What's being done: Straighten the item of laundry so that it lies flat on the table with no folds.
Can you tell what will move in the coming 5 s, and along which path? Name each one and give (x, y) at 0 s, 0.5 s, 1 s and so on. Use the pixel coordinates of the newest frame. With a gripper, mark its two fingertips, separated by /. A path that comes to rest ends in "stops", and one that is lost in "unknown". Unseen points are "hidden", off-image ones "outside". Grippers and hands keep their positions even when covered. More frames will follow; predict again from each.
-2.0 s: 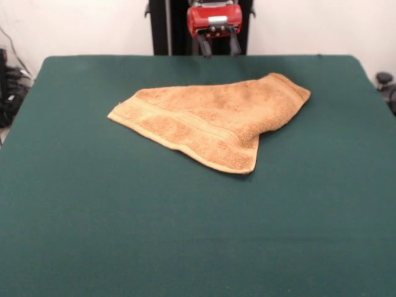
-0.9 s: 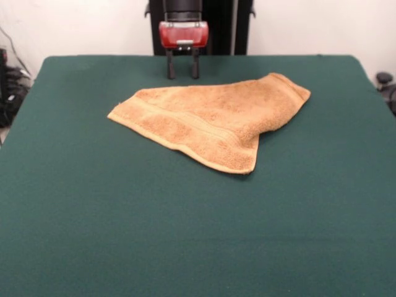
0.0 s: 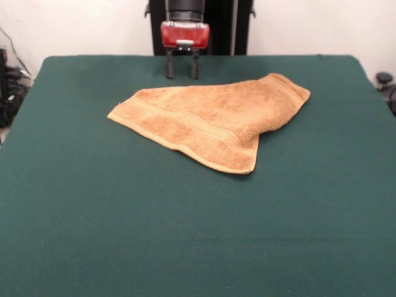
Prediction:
orange towel: (214, 118) (214, 118) (214, 118) (214, 118) (214, 118) (214, 118) (214, 118) (214, 118) (214, 118) (212, 127) (221, 139)
gripper: (190, 77)/(172, 76) (190, 78)/(172, 76) (190, 78)/(172, 77) (190, 78)/(172, 78) (190, 79)/(172, 78) (189, 79)/(172, 79) (187, 77)/(170, 80) (188, 80)/(170, 82) (187, 84)/(170, 80) (179, 105)/(159, 100) (186, 124)/(165, 123)

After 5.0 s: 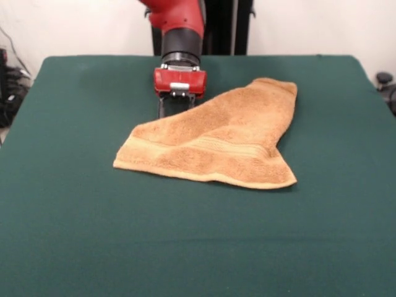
orange towel: (221, 139) (227, 142) (249, 144) (275, 145) (277, 146) (278, 147) (294, 146) (312, 149) (315, 155) stops
gripper: (186, 124)/(165, 123) (191, 132)/(169, 133) (210, 130)/(190, 136) (236, 123)/(220, 135) (239, 121)/(224, 136) (241, 121)/(226, 136) (263, 115)/(252, 132) (289, 109)/(280, 129) (279, 114)/(267, 134) (276, 113)/(263, 132) (264, 125)/(264, 125)

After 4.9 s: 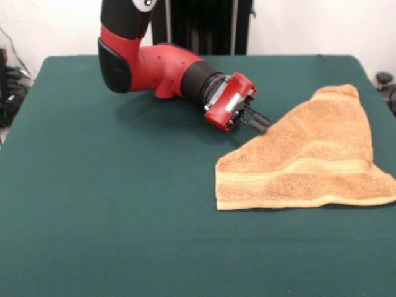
orange towel: (314, 157) (314, 157) (314, 157) (316, 157) (333, 152) (337, 154) (330, 159) (327, 158) stops
gripper: (265, 125)/(265, 125) (252, 132)/(252, 132) (258, 128)/(241, 145) (287, 127)/(271, 143) (319, 117)/(307, 135) (319, 135)/(304, 151) (307, 154)/(288, 157) (261, 139)/(245, 133) (219, 128)/(204, 121) (192, 126)/(176, 123) (205, 124)/(188, 127)

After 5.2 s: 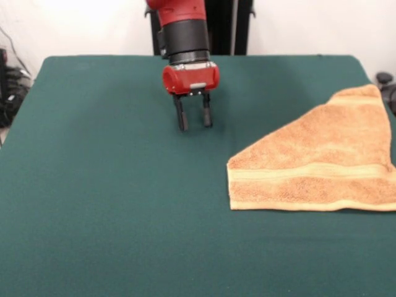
orange towel: (327, 158) (327, 158) (327, 158) (327, 158) (327, 158) (329, 158) (333, 158) (333, 157) (329, 156) (310, 154) (274, 154)
gripper: (205, 124)/(188, 128) (208, 124)/(190, 130) (214, 124)/(195, 132) (219, 123)/(200, 132) (234, 127)/(215, 137) (289, 128)/(271, 141) (307, 126)/(290, 140) (299, 136)/(298, 136) (294, 140)/(294, 140) (270, 138)/(269, 139) (229, 138)/(229, 138)

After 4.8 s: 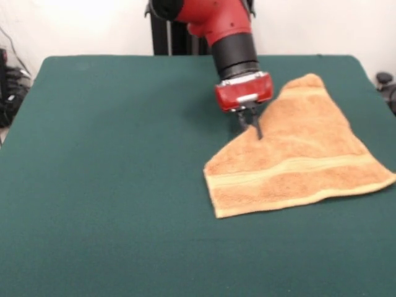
orange towel: (294, 154) (254, 153) (220, 150) (175, 150) (160, 151) (158, 152) (158, 150) (159, 142) (165, 122) (170, 110) (178, 101)
gripper: (255, 139)/(254, 139) (216, 137)/(216, 137) (184, 134)/(184, 134) (139, 134)/(139, 134) (127, 135)/(126, 135) (123, 136)/(123, 136) (126, 134)/(126, 134) (133, 125)/(133, 125) (149, 101)/(148, 101) (149, 93)/(149, 92) (159, 84)/(159, 84)

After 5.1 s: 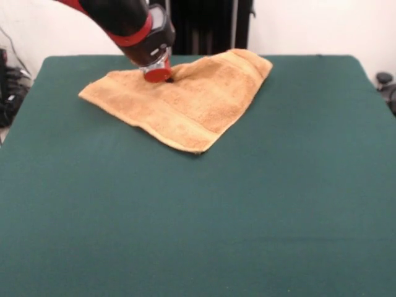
orange towel: (184, 97) (196, 84) (197, 82) (198, 80) (203, 77) (207, 74) (205, 69) (201, 60) (200, 59) (198, 58) (196, 56)
gripper: (167, 79)/(167, 79) (181, 67)/(181, 67) (184, 66)/(184, 65) (186, 64)/(186, 64) (195, 61)/(195, 60) (200, 58)/(200, 58) (194, 50)/(194, 50) (180, 37)/(180, 37) (176, 37)/(176, 37) (174, 38)/(174, 37) (169, 28)/(169, 28)

